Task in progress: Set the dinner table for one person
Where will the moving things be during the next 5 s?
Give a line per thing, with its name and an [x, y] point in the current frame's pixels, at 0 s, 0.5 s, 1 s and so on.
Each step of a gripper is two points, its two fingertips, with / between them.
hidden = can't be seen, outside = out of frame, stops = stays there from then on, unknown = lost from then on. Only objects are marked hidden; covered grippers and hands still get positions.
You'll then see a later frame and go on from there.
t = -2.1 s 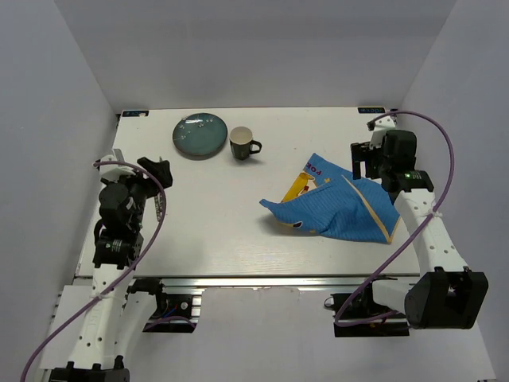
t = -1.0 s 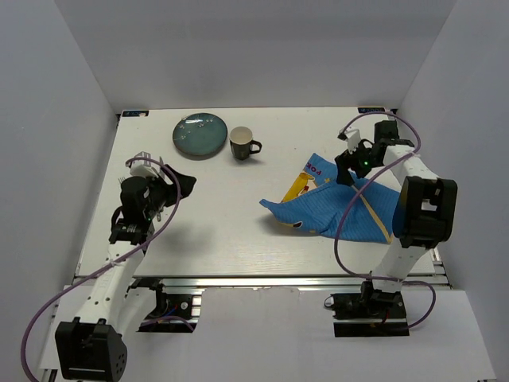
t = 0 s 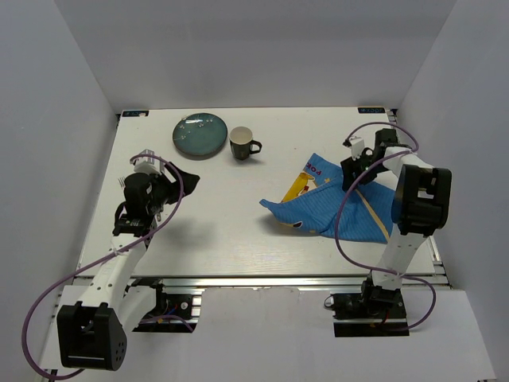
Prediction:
blue Pikachu placemat: [336, 204] [336, 204] [329, 203] [329, 221] [329, 223] [329, 223] [329, 222] [331, 213] [334, 196] stops
robot's left gripper: [183, 184]/[198, 176] [183, 184]/[198, 176] [182, 181]/[197, 174] [182, 183]/[197, 177] [189, 192]/[203, 185] [190, 203]/[204, 194] [192, 203]/[206, 194] [193, 200]/[206, 192] [195, 199]/[209, 191] [248, 202]/[261, 199] [277, 215]/[293, 212]
robot's right gripper: [343, 188]/[354, 182] [342, 190]/[343, 190] [325, 187]/[325, 187] [310, 234]/[309, 218] [293, 203]/[286, 182] [292, 198]/[282, 184] [289, 198]/[289, 198] [314, 162]/[314, 162] [332, 146]/[336, 141] [334, 149]/[347, 136] [335, 181]/[347, 173]

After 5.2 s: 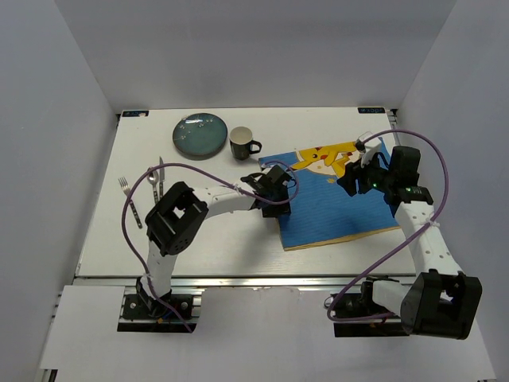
blue Pikachu placemat: [334, 194] [323, 198] [308, 203] [290, 205] [275, 206] [267, 206] stops
robot's left gripper: [278, 216]/[289, 214] [277, 220]/[277, 220] [249, 224]/[249, 224] [222, 221]/[222, 221] [203, 220]/[203, 220] [200, 220]/[200, 220] [187, 222]/[203, 218] [197, 189]/[199, 188] [196, 192]/[203, 188] [196, 191]/[204, 187] [199, 186]/[211, 178]
robot's right gripper: [337, 180]/[350, 172] [337, 180]/[349, 173] [337, 181]/[349, 173] [336, 186]/[347, 179] [336, 190]/[347, 183] [327, 195]/[339, 187] [305, 182]/[318, 172] [262, 148]/[275, 136] [252, 154]/[261, 141] [250, 154]/[252, 151] [255, 148]/[257, 145]

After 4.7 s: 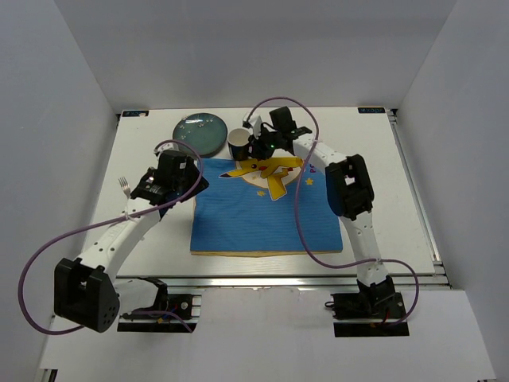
dark mug: [241, 144] [258, 132] [295, 149] [305, 156] [311, 162] stops
teal plate: [200, 135] [200, 135] [200, 135] [200, 135] [200, 135] [200, 135] [200, 135] [201, 134] [202, 129] [209, 134] [244, 176]
robot's left gripper: [195, 189]/[207, 182] [200, 185]/[213, 177] [199, 189]/[213, 179] [197, 188]/[212, 178] [196, 182]/[211, 171] [187, 161]/[199, 149] [186, 163]/[195, 151] [184, 151]/[185, 147] [188, 142]/[188, 142] [190, 142]/[190, 142] [221, 171]/[221, 171]
robot's right gripper: [252, 155]/[253, 152] [269, 140]/[271, 137] [308, 161]/[310, 158] [313, 165]/[316, 163] [314, 173]/[322, 167] [323, 170]/[333, 162] [339, 164]/[351, 156] [338, 168]/[350, 160] [339, 168]/[351, 160] [338, 173]/[348, 166] [341, 171]/[341, 171]

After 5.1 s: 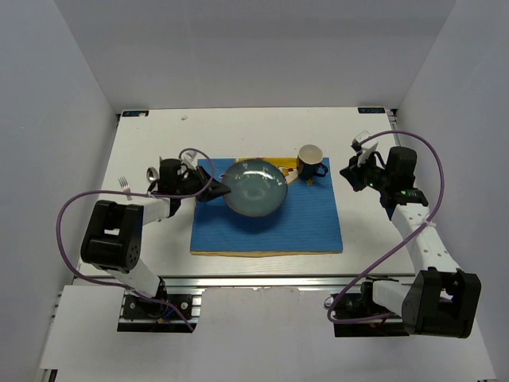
teal plate: [254, 188] [260, 204] [265, 208] stops
table knife: [161, 185] [161, 185] [161, 185] hidden [161, 185] [161, 185] [161, 185] [163, 184] [166, 184] [174, 186] [187, 181]
robot's left gripper: [229, 189]/[229, 188] [237, 205]/[237, 205] [240, 206]/[243, 204] [208, 188]/[225, 182] [169, 192]/[169, 192] [156, 185]/[162, 184] [157, 188]/[163, 187] [160, 186]/[165, 185] [165, 186]/[167, 185] [174, 191]/[176, 190] [187, 182]/[189, 182]
robot's right gripper: [341, 171]/[341, 171] [341, 171]/[341, 171] [341, 174]/[341, 174] [336, 179]/[346, 171] [335, 179]/[335, 179] [331, 189]/[332, 189] [331, 190]/[331, 189] [331, 190]/[331, 190] [331, 189]/[331, 189] stops

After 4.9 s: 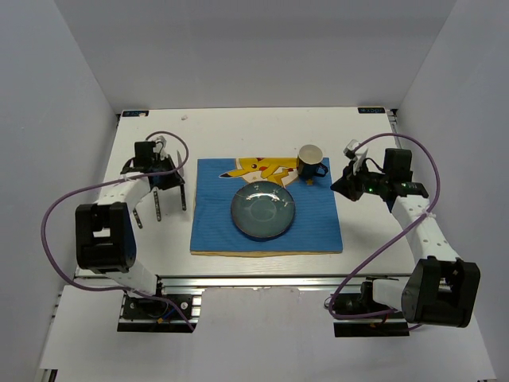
table knife: [181, 181] [241, 188] [283, 198] [304, 208] [311, 215] stops
metal spoon: [155, 193] [155, 193] [155, 193] [155, 193] [155, 193] [155, 193] [155, 193] [155, 193] [155, 193] [157, 193] [165, 189]
robot's left gripper: [182, 182]/[184, 182] [242, 190]/[243, 189] [284, 203]/[285, 203] [307, 207]/[308, 206] [310, 215]/[313, 214] [307, 205]/[307, 205] [179, 188]/[191, 180] [153, 202]/[165, 198] [152, 197]/[159, 195] [157, 196]/[159, 196] [167, 190]/[168, 189]
robot's right gripper: [331, 186]/[331, 185] [332, 184]/[333, 183] [337, 181]/[338, 180] [342, 180]/[343, 179] [342, 180]/[345, 179] [339, 182]/[347, 178] [323, 202]/[336, 185] [324, 202]/[328, 194] [324, 202]/[329, 194] [324, 199]/[330, 191] [325, 198]/[330, 190]

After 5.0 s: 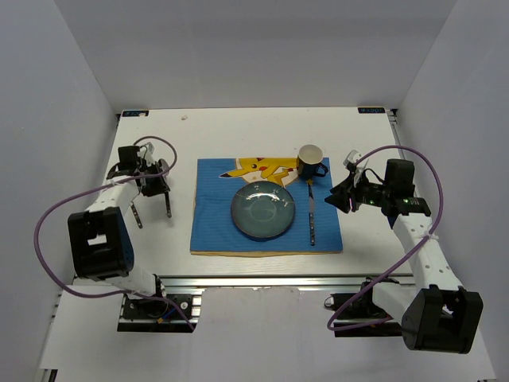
metal spoon: [165, 189] [178, 185] [233, 189] [288, 205] [308, 211] [311, 214] [313, 215] stops
robot's left gripper: [167, 190]/[169, 189] [180, 186]/[181, 186] [231, 189]/[232, 189] [293, 204]/[295, 204] [313, 211]/[315, 210] [311, 215]/[313, 214] [309, 217]/[314, 216] [287, 188]/[287, 188] [157, 204]/[168, 196] [131, 208]/[144, 201] [128, 213]/[138, 208]
robot's right gripper: [325, 198]/[330, 190] [325, 198]/[330, 190] [330, 192]/[330, 191] [348, 174]/[348, 174] [355, 172]/[355, 172] [355, 173]/[355, 173] [355, 173]/[355, 173] [331, 196]/[347, 180] [330, 198]/[335, 191] [329, 197]/[332, 193] [327, 197]/[330, 194]

